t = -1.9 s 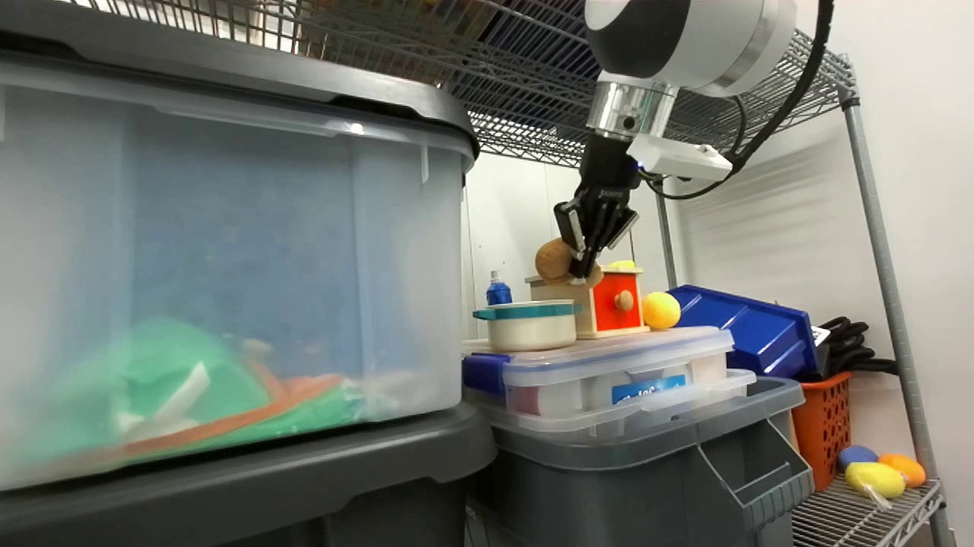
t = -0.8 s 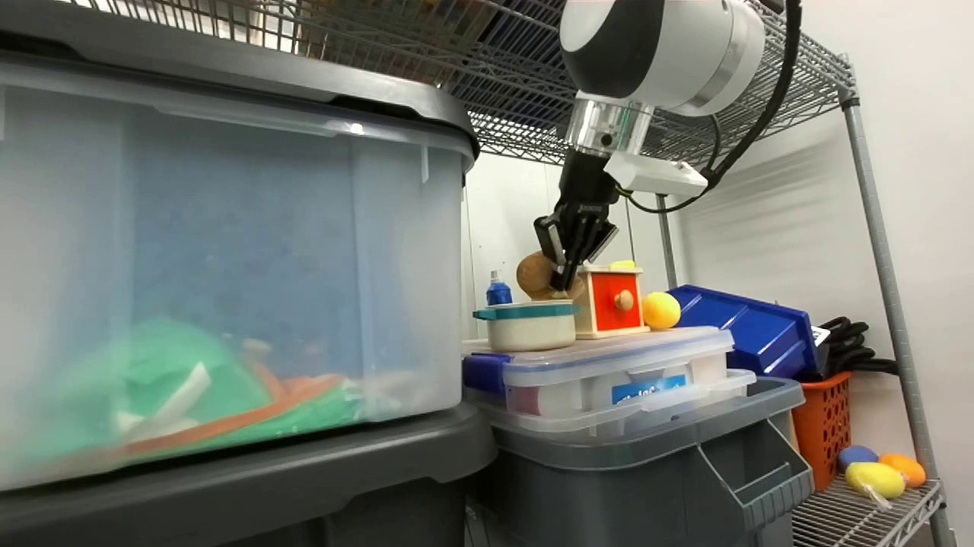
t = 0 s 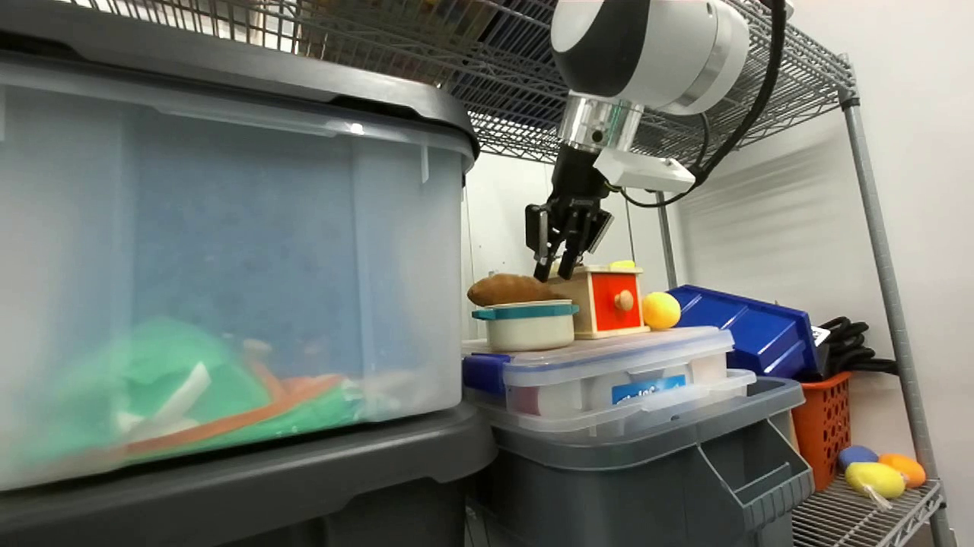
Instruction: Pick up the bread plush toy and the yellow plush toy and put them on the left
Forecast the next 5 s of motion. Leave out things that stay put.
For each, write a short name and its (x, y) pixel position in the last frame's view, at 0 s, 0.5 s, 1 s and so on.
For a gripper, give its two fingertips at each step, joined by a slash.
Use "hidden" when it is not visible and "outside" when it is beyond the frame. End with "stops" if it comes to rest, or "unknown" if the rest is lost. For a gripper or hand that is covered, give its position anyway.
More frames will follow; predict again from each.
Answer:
brown bread plush toy: (511, 293) (497, 313) (482, 333) stops
small blue bottle: (498, 302) (483, 315) (469, 327) stops
gripper: (562, 275)/(541, 278) (574, 266)/(530, 270) (576, 262)/(531, 266) (605, 244)/(559, 244) (670, 228)/(625, 228) (716, 238)/(673, 241) (731, 260)/(689, 263) (719, 274)/(679, 280) (712, 290)/(674, 297) (698, 308)/(662, 316) (689, 306)/(653, 312)

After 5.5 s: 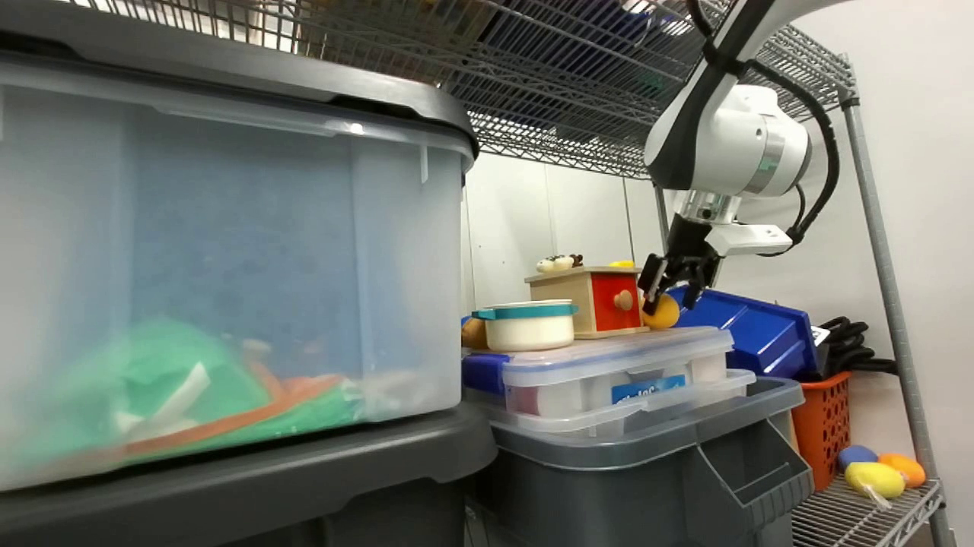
round yellow plush toy: (659, 311) (659, 311) (659, 311) (660, 308) (664, 302) (667, 295) (642, 282) (608, 272) (584, 273) (575, 279) (576, 277)
gripper: (684, 307)/(648, 313) (677, 312)/(647, 317) (668, 315)/(653, 318) (666, 310)/(659, 311) (680, 303)/(671, 305) (681, 299)/(672, 300) (654, 292)/(645, 292) (611, 272)/(602, 273) (594, 281)/(585, 282) stops

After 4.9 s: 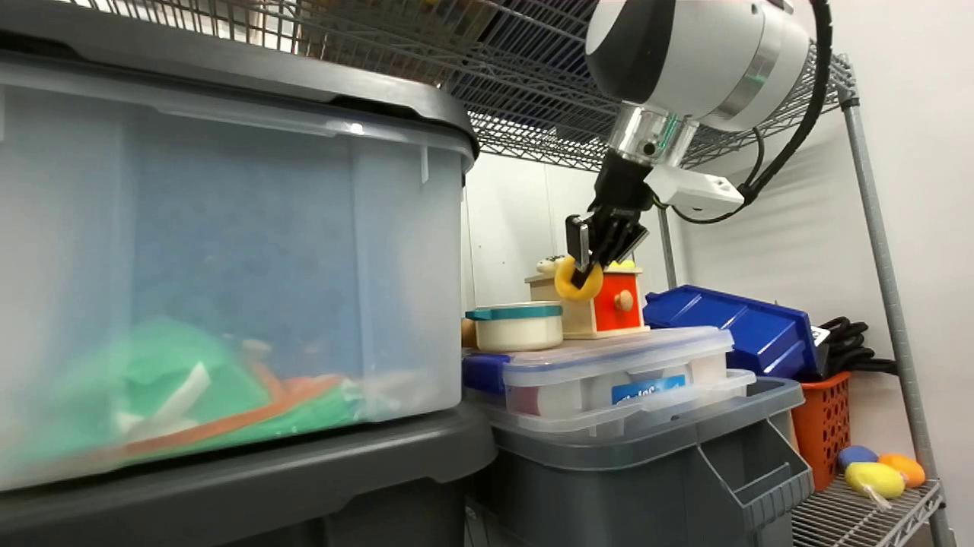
round yellow plush toy: (578, 278) (570, 275) (564, 270) (558, 264) (552, 264) (547, 270) (541, 275) (533, 293) (527, 321) stops
gripper: (586, 284)/(577, 284) (578, 281)/(570, 282) (566, 262)/(556, 262) (565, 262)/(556, 263) (561, 273)/(552, 274) (554, 275)/(545, 276) (548, 279)/(539, 280) (554, 276)/(527, 279) (560, 258)/(517, 261) (570, 243)/(526, 244) (585, 255)/(541, 257)

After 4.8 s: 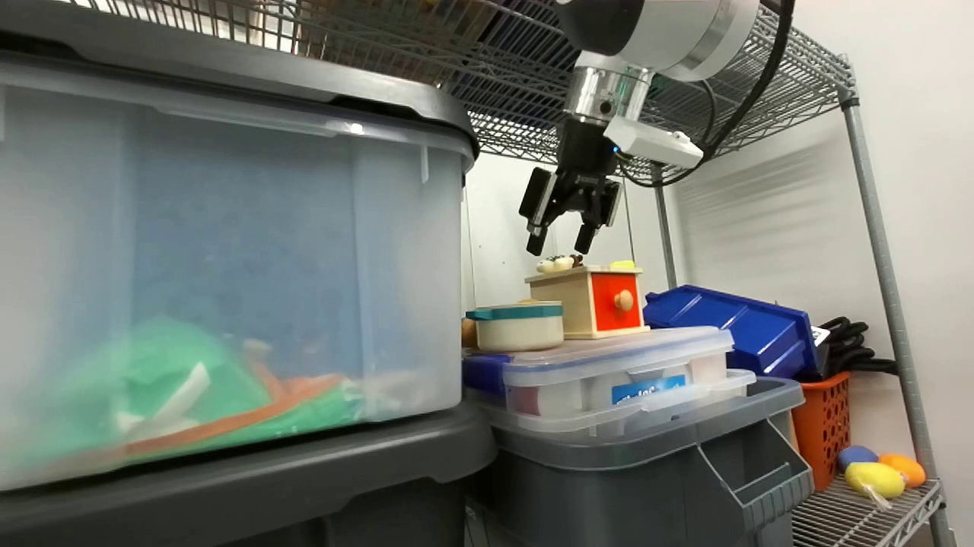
gripper: (578, 250)/(535, 252) (598, 258)/(554, 261) (637, 245)/(593, 245) (675, 211)/(630, 206) (719, 205)/(675, 196) (767, 211)/(730, 204) (812, 238)/(783, 236) (877, 277)/(864, 283) (940, 324)/(941, 347) (965, 341)/(933, 365) (962, 361)/(918, 385)

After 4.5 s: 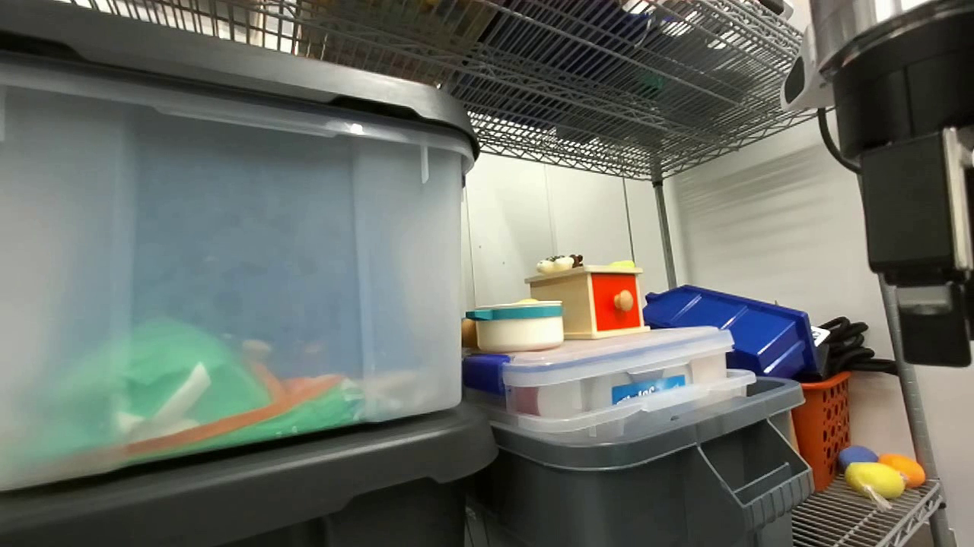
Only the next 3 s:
gripper: (964, 339)/(934, 363) (962, 361)/(918, 385) stops

